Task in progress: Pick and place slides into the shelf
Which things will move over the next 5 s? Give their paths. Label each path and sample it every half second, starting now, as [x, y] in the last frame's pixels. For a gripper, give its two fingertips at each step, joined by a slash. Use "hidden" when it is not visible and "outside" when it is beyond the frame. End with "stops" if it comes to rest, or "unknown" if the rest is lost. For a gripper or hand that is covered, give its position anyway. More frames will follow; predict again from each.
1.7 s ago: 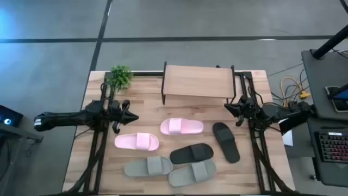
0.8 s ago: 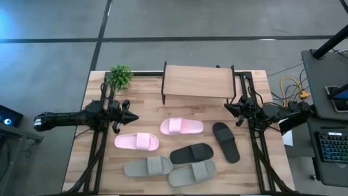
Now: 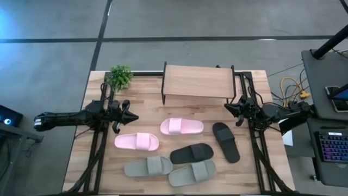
robot's left gripper: [139, 119]/[139, 119] [139, 119]/[139, 119] [130, 112]/[130, 112] [113, 93]/[113, 93] [137, 98]/[137, 98] [115, 88]/[114, 88] [136, 98]/[136, 98] [135, 96]/[135, 96] [135, 97]/[135, 98] [141, 100]/[140, 101] [147, 112]/[147, 114]
robot's right gripper: [224, 105]/[224, 105] [224, 105]/[224, 105] [230, 95]/[230, 95] [233, 91]/[233, 91] [230, 96]/[229, 96] [221, 98]/[221, 98] [219, 104]/[219, 104] [210, 101]/[210, 101] [201, 105]/[206, 103] [195, 108]/[201, 105] [195, 113]/[201, 111]

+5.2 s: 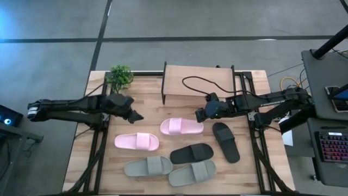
pink slide: [136, 142] [136, 142] [137, 142] [138, 142] [138, 142] [138, 142] [140, 128] [142, 103] [141, 73] [174, 60] [185, 71]
robot's left gripper: [141, 118]/[143, 119] [135, 133]/[138, 134] [132, 140]/[136, 141] [138, 142]/[141, 142] [142, 143]/[145, 143] [144, 141]/[145, 141] [146, 135]/[146, 135] [135, 92]/[135, 92] [139, 68]/[139, 68] [169, 56]/[169, 56] [180, 65]/[180, 64]
robot's right gripper: [196, 113]/[202, 111] [197, 114]/[204, 112] [200, 117]/[207, 115] [201, 117]/[208, 115] [201, 117]/[208, 115] [201, 117]/[208, 115] [200, 117]/[207, 115] [194, 109]/[200, 108] [192, 91]/[198, 91] [194, 90]/[200, 90] [202, 86]/[208, 87]

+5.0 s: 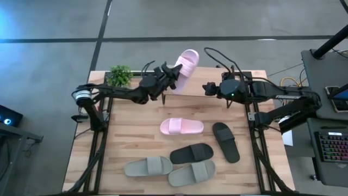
pink slide: [185, 71] [185, 73] [184, 74] [183, 75] [182, 76] [181, 77] [181, 78] [180, 79] [179, 79] [178, 80] [175, 80]
robot's left gripper: [180, 65]/[180, 64] [181, 67]/[181, 67] [182, 68]/[182, 67] [183, 71]/[183, 68] [179, 72]/[180, 69] [181, 74]/[181, 71] [181, 76]/[182, 73] [171, 66]/[173, 67] [162, 72]/[162, 72] stops
robot's right gripper: [202, 86]/[208, 87] [197, 76]/[200, 76] [193, 68]/[195, 68] [191, 69]/[195, 69] [194, 69]/[198, 70] [189, 75]/[194, 75] [193, 71]/[198, 71] [197, 76]/[202, 75] [199, 81]/[199, 81] [195, 77]/[195, 77] [187, 74]/[187, 74]

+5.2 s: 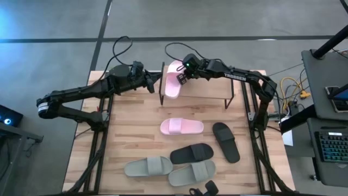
pink slide: [182, 126] [182, 126] [182, 126] [182, 126] [182, 126] [182, 126] [182, 126] [182, 126] [182, 126] [182, 130] [198, 114]
robot's left gripper: [161, 73]/[161, 73] [161, 73]/[161, 73] [161, 73]/[161, 73] [161, 73]/[161, 73] [161, 76]/[161, 77] [152, 86]/[152, 86] [140, 90]/[140, 90] stops
robot's right gripper: [186, 72]/[186, 72] [187, 74]/[187, 74] [181, 78]/[181, 78] [184, 81]/[184, 81] [189, 99]/[189, 99] [183, 118]/[188, 117] [182, 126]/[187, 127] [176, 127]/[181, 128] [176, 126]/[178, 127] [177, 130]/[177, 130] [197, 111]/[198, 111]

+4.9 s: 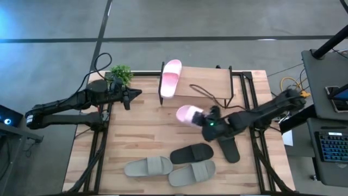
pink slide: [197, 118] [203, 96] [203, 87] [202, 85] [201, 87] [202, 86] [203, 85] [202, 85] [202, 85] [192, 84] [191, 84]
robot's right gripper: [194, 116]/[194, 116] [203, 88]/[203, 89] [202, 79]/[202, 79] [199, 75]/[200, 79] [196, 77]/[199, 80] [197, 74]/[201, 78] [194, 81]/[199, 82] [210, 85]/[213, 85] [214, 84]/[214, 84] [202, 84]/[202, 84] [196, 82]/[196, 82]

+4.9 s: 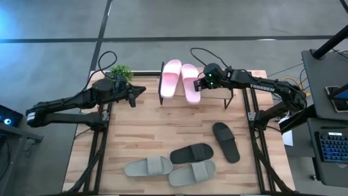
robot's right gripper: [199, 83]/[199, 83] [199, 85]/[199, 85] [202, 92]/[203, 92] [194, 95]/[195, 95] [199, 89]/[199, 89] [197, 81]/[197, 81] [197, 81]/[197, 81] [212, 102]/[213, 102] [222, 130]/[226, 130] [220, 142]/[226, 143] [215, 136]/[220, 137]

